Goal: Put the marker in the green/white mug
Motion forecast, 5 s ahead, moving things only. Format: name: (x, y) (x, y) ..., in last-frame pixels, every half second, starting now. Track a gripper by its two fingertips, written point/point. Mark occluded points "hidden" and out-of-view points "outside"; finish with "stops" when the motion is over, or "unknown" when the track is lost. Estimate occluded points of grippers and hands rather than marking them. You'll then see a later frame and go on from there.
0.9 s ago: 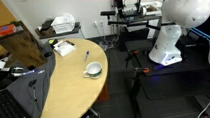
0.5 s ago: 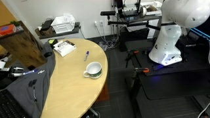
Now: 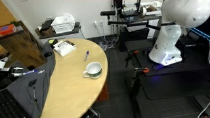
gripper: (115, 6)/(119, 14) (95, 15)/(102, 22) (86, 29)/(95, 33) (83, 40)/(94, 41) (82, 40)/(93, 41) (85, 44)/(95, 44) (80, 52)/(90, 51) (79, 55)/(87, 55) (81, 56)/(89, 56) (84, 58)/(88, 58) (83, 57)/(85, 57)

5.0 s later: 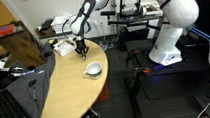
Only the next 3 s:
blue-capped marker: (84, 55) (85, 54) (90, 56) (97, 59) (96, 66) (96, 71) (94, 72)
gripper: (83, 57)/(85, 57) (85, 56)/(87, 55) (89, 59)/(91, 58) (99, 58)/(101, 57) (96, 61)/(98, 60) (91, 64)/(98, 61) (83, 57)/(94, 53)

